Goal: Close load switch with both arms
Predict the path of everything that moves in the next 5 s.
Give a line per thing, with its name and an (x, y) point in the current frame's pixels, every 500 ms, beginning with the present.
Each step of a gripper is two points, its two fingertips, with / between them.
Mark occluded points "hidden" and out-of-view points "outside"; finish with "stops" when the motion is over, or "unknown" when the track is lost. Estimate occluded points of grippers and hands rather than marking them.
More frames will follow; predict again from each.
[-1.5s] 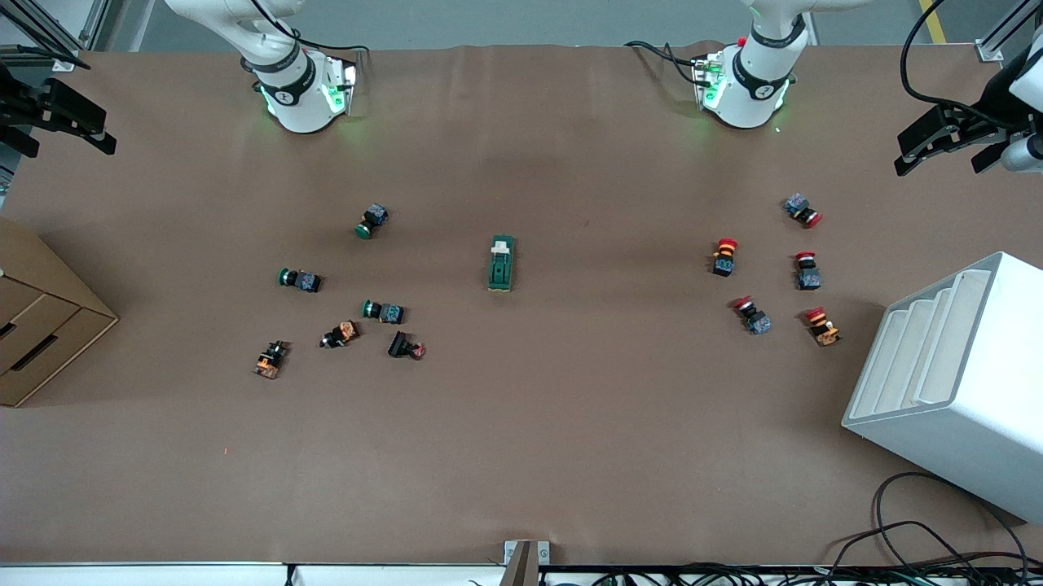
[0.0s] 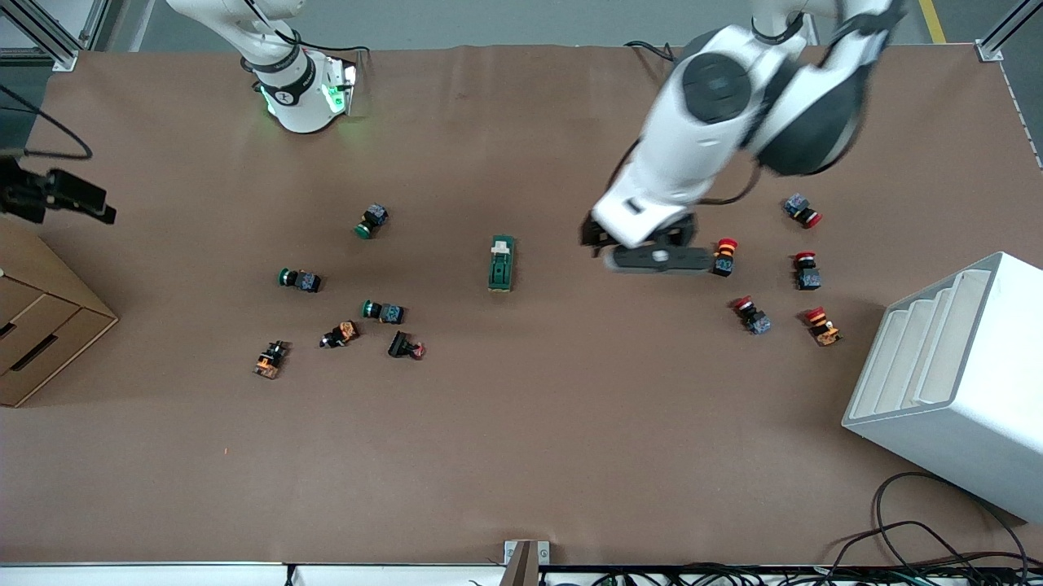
robot's left gripper: (597, 252)/(653, 254) (505, 246)/(554, 241) (468, 233)/(513, 229) (466, 223)/(506, 221) (483, 219)/(522, 220) (488, 236)/(527, 240) (493, 242)/(532, 246) stops
robot's right gripper: (46, 218)/(112, 218) (83, 252)/(144, 257) (185, 246)/(234, 273) (270, 254)/(306, 290) (348, 249)/(371, 292) (433, 244)/(445, 288) (471, 229)/(478, 271) (488, 229)/(492, 268) (499, 231)/(503, 268) (500, 234)/(504, 271) (502, 239)/(506, 276)

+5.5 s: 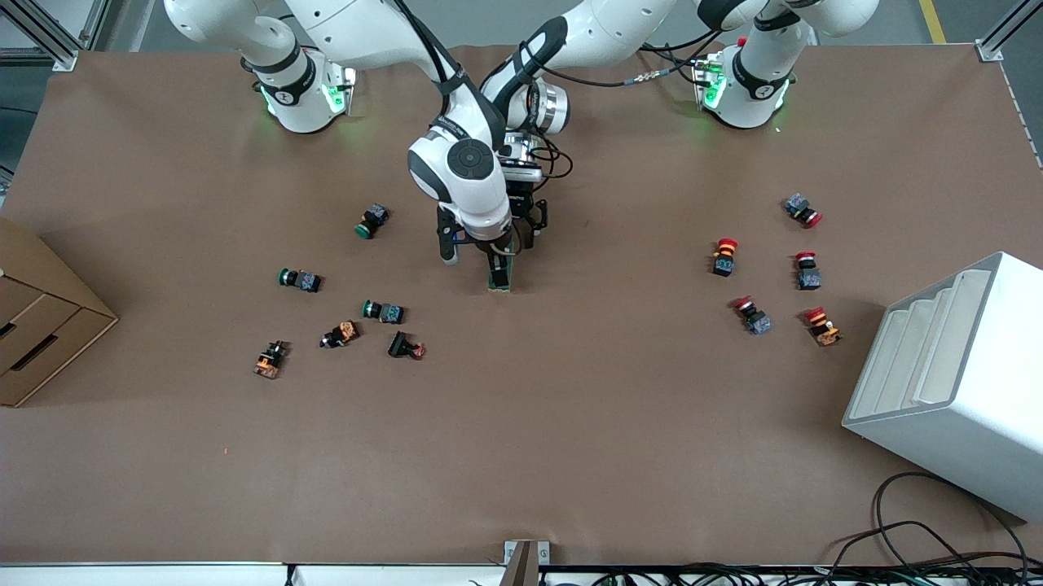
robot's right gripper: (497, 246)/(502, 282) (497, 247)/(502, 283) (491, 270)/(494, 307) (494, 277)/(496, 315) (495, 281)/(497, 318) (493, 290)/(495, 328) (431, 302)/(447, 343) (285, 280)/(327, 310) (106, 261)/(163, 271) (39, 246)/(105, 253) (58, 223)/(123, 227)

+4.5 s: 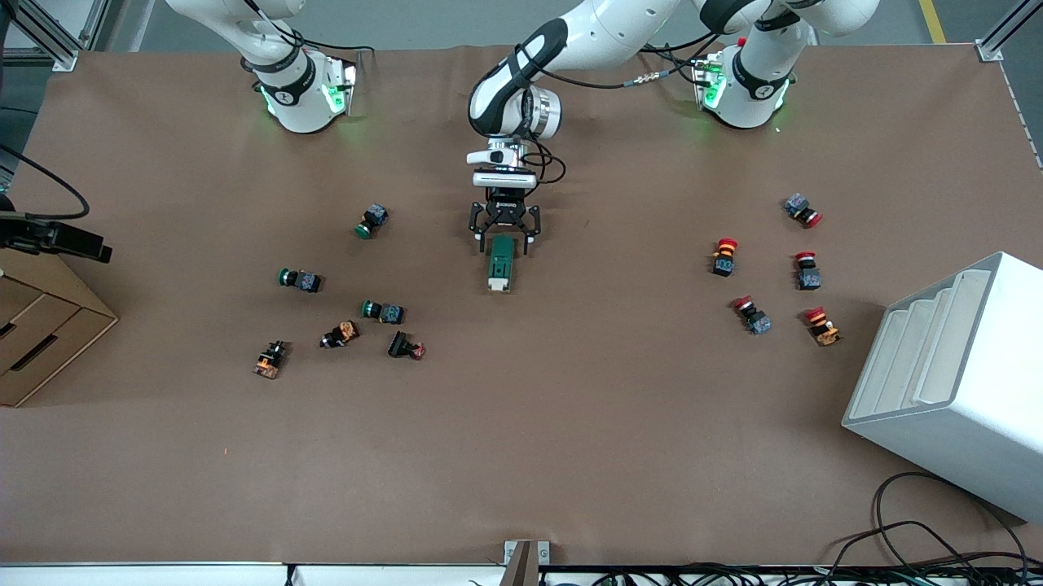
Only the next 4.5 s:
robot's left gripper: (485, 253)/(525, 255) (487, 254)/(527, 252) (479, 262)/(520, 254) (502, 289)/(547, 273) (545, 323)/(595, 301) (627, 345)/(684, 325) (741, 333)/(810, 320) (879, 246)/(956, 244) (924, 157)/(1005, 161) (883, 136)/(958, 141)
robot's right gripper: (41, 248)/(106, 255) (58, 227)/(124, 231) (46, 189)/(113, 192) (33, 151)/(101, 154) (30, 145)/(99, 147) (37, 143)/(107, 144) (30, 142)/(101, 141) (23, 149)/(95, 147) stops

